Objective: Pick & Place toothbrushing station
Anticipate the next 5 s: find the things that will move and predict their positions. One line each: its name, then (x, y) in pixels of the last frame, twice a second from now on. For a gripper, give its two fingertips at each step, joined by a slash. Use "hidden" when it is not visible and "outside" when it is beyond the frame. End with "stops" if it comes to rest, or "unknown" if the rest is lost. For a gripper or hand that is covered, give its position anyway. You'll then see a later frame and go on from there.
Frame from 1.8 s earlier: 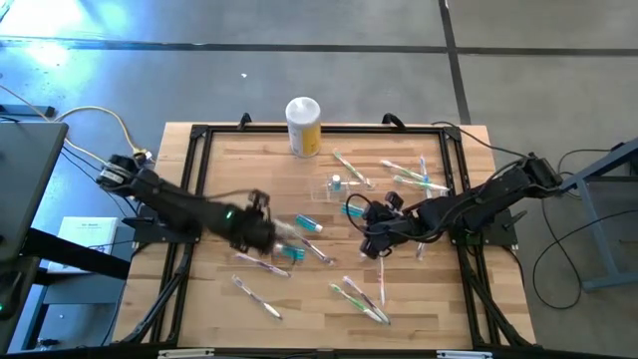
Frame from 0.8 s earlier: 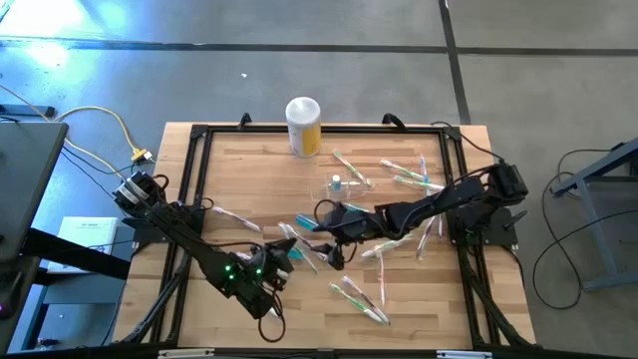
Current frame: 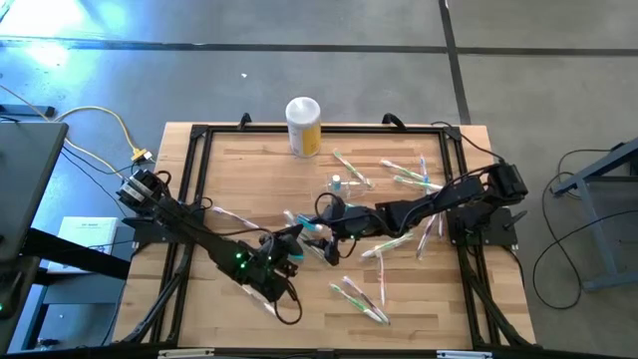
wrapped green toothbrush: (297, 226) (297, 226) (298, 226) (298, 227) (300, 228) (327, 214) (348, 195) (361, 177) (358, 165) (353, 162) (350, 162)
robot's left gripper: (303, 226)/(302, 226) (303, 226)/(302, 226) (304, 226)/(304, 226) (305, 228)/(305, 228) (306, 225)/(302, 226) (293, 216)/(290, 223) (270, 207)/(268, 220) (280, 212)/(278, 227) (283, 226)/(280, 241) stops
robot's right gripper: (306, 242)/(309, 224) (305, 238)/(309, 221) (304, 241)/(306, 225) (305, 236)/(305, 235) (306, 235)/(306, 235) (331, 221)/(331, 220) (361, 205)/(361, 205) (356, 182)/(357, 181) (352, 169)/(352, 168) (348, 165)/(349, 165) (345, 167)/(346, 165)

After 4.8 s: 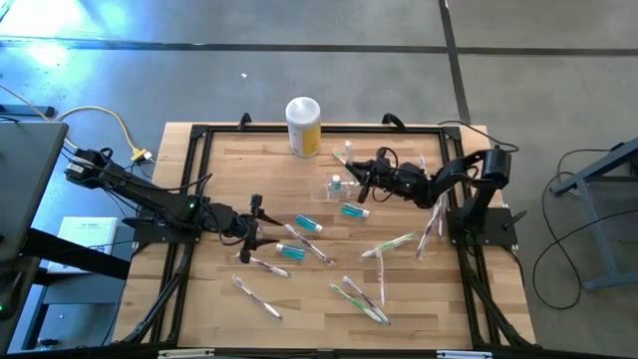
wrapped green toothbrush: (350, 162) (350, 164) (352, 176) (353, 185) stops
robot's left gripper: (283, 226)/(280, 241) (283, 226)/(280, 241) (282, 227)/(279, 241) (281, 227)/(279, 241) (288, 229)/(286, 244) (302, 216)/(300, 230) (316, 215)/(313, 228) (321, 221)/(317, 233) stops
robot's right gripper: (345, 165)/(346, 164) (346, 168)/(346, 166) (343, 174)/(347, 165) (344, 193)/(347, 180) (352, 246)/(349, 231) (357, 259)/(352, 244) (360, 265)/(355, 250) (360, 266)/(355, 252) (362, 270)/(358, 254) (359, 264)/(356, 249) (358, 261)/(355, 246)

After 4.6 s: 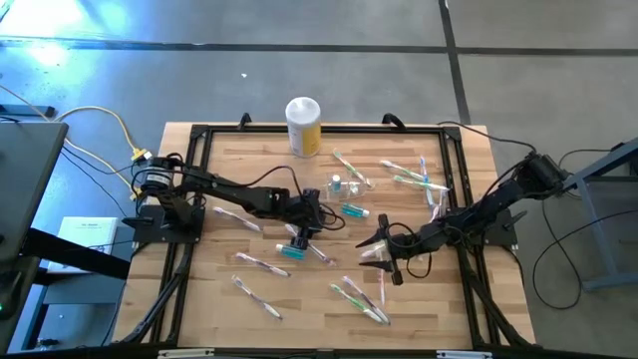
small blue mouthwash bottle: hidden hidden hidden hidden hidden hidden hidden hidden (296, 246) (290, 244) (282, 240)
robot's left gripper: (323, 218)/(321, 230) (321, 220)/(319, 232) (319, 220)/(317, 232) (312, 220)/(310, 232) (311, 221)/(308, 232) (310, 225)/(309, 229) (310, 228)/(308, 233) (310, 235)/(308, 240) (305, 237)/(303, 243) (298, 242)/(296, 248) (288, 236)/(286, 242)
robot's right gripper: (359, 264)/(356, 249) (357, 259)/(354, 244) (357, 258)/(354, 243) (357, 258)/(354, 243) (357, 258)/(354, 243) (356, 257)/(353, 242) (354, 251)/(352, 237) (354, 252)/(352, 237) (354, 252)/(352, 237) (354, 252)/(352, 237) (356, 258)/(354, 244)

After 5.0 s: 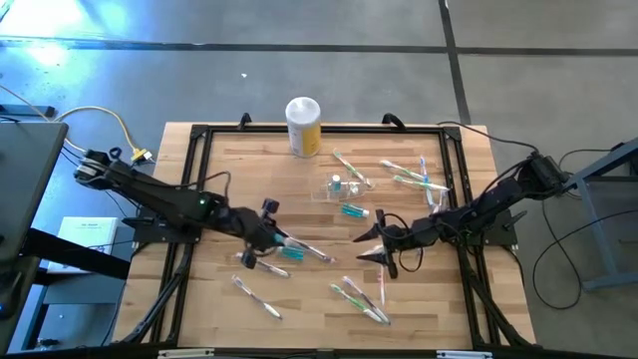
small blue mouthwash bottle: (282, 240) (283, 229) (284, 231) (284, 232) (286, 232) (290, 232) (293, 239) (301, 229) (310, 213) (323, 195) (340, 169)
robot's left gripper: (288, 236)/(286, 242) (291, 228)/(289, 233) (292, 233)/(289, 239) (292, 234)/(289, 239) (293, 233)/(289, 239) (297, 234)/(294, 239) (303, 242)/(299, 247) (314, 232)/(310, 237) (321, 214)/(316, 218) (336, 197)/(332, 202) (348, 160)/(347, 165)
robot's right gripper: (356, 258)/(354, 244) (355, 254)/(353, 240) (351, 258)/(349, 244) (350, 258)/(348, 244) (350, 256)/(348, 242) (349, 253)/(347, 239) (350, 258)/(348, 243) (349, 254)/(347, 240) (348, 249)/(347, 235) (348, 249)/(347, 235) (350, 253)/(349, 239)

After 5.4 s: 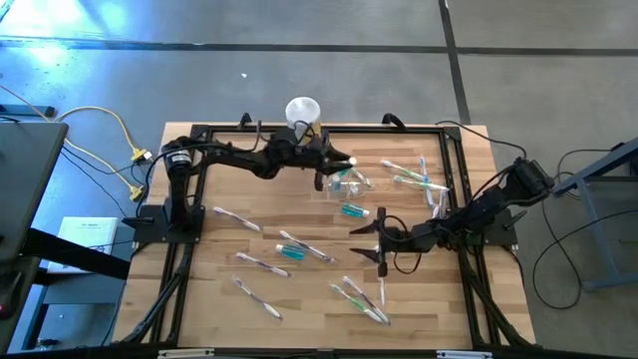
small blue mouthwash bottle: (346, 167) (345, 165) (345, 166) (345, 169) (344, 173) (341, 178) (337, 182) stops
robot's left gripper: (353, 159)/(352, 164) (352, 159)/(353, 164) (351, 160)/(352, 164) (351, 163)/(353, 167) (351, 163)/(353, 167) (351, 162)/(353, 168) (351, 162)/(353, 168) (352, 169)/(352, 177) (322, 194)/(322, 200) (320, 234)/(318, 241) (319, 241)/(317, 248)
robot's right gripper: (350, 249)/(350, 235) (354, 255)/(354, 240) (354, 257)/(354, 242) (355, 258)/(354, 243) (355, 258)/(354, 243) (355, 258)/(354, 243) (355, 258)/(354, 243) (358, 267)/(357, 252) (373, 254)/(374, 241) (391, 250)/(392, 238) (390, 251)/(391, 238)

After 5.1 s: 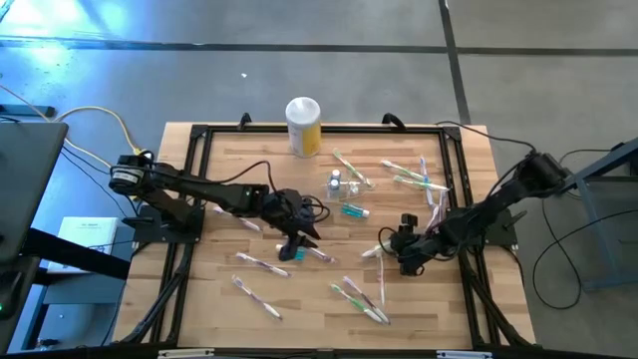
wrapped green toothbrush: (388, 245) (379, 241) (368, 240) (350, 247) (345, 241) (343, 237) (343, 237) (345, 235) (334, 215) (320, 179) (313, 182)
robot's left gripper: (319, 240)/(317, 248) (320, 237)/(319, 244) (326, 220)/(326, 231) (340, 222)/(335, 249) (345, 221)/(339, 250) (346, 220)/(341, 250) (345, 223)/(342, 243) (344, 232)/(343, 233) (330, 208)/(330, 208) (318, 169)/(318, 169) (311, 171)/(311, 171)
robot's right gripper: (389, 250)/(390, 237) (387, 240)/(387, 239) (366, 242)/(366, 241) (351, 249)/(351, 248) (346, 239)/(346, 238) (345, 237)/(345, 236) (345, 237)/(345, 236) (345, 240)/(345, 234) (355, 227)/(363, 210) (360, 224)/(371, 207) (360, 224)/(370, 207)

